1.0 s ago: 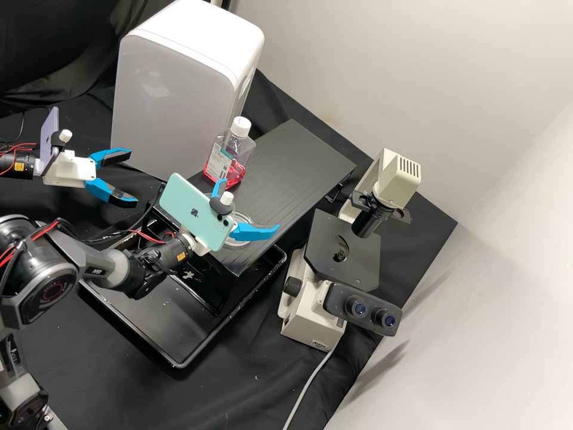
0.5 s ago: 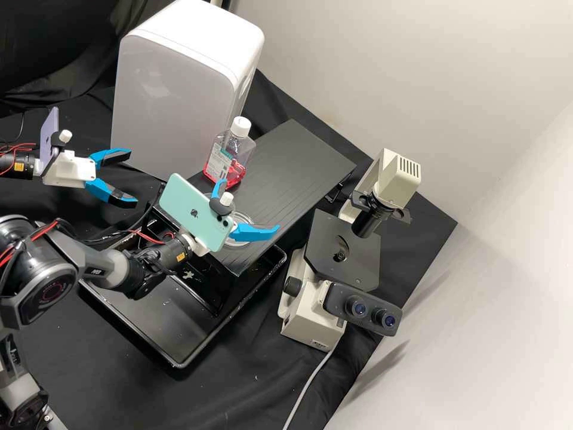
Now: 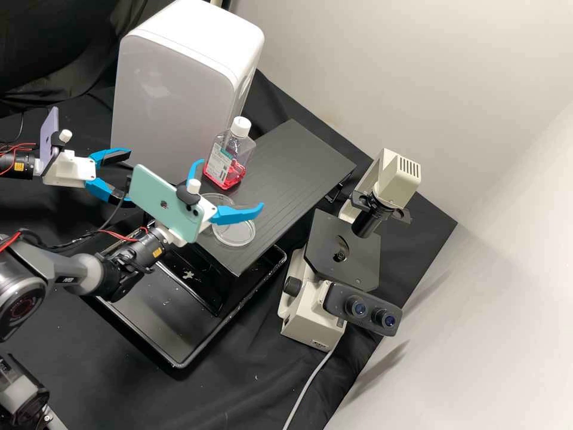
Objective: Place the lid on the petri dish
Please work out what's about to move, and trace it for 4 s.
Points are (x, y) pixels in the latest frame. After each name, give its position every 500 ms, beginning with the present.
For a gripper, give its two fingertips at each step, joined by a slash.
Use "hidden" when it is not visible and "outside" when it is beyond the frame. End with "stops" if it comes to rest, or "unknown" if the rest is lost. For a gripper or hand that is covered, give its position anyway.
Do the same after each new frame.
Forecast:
clear petri dish lid: (213, 208) (213, 208) (213, 208) (213, 208) (213, 208) (213, 208) (220, 211) (225, 214) (226, 214)
robot's right gripper: (259, 208)/(200, 163) (232, 220)/(174, 181) (235, 228)/(179, 189) (241, 227)/(194, 193) (240, 225)/(200, 196) (242, 226)/(202, 197) (243, 225)/(204, 196) (251, 242)/(213, 206) (244, 241)/(205, 206)

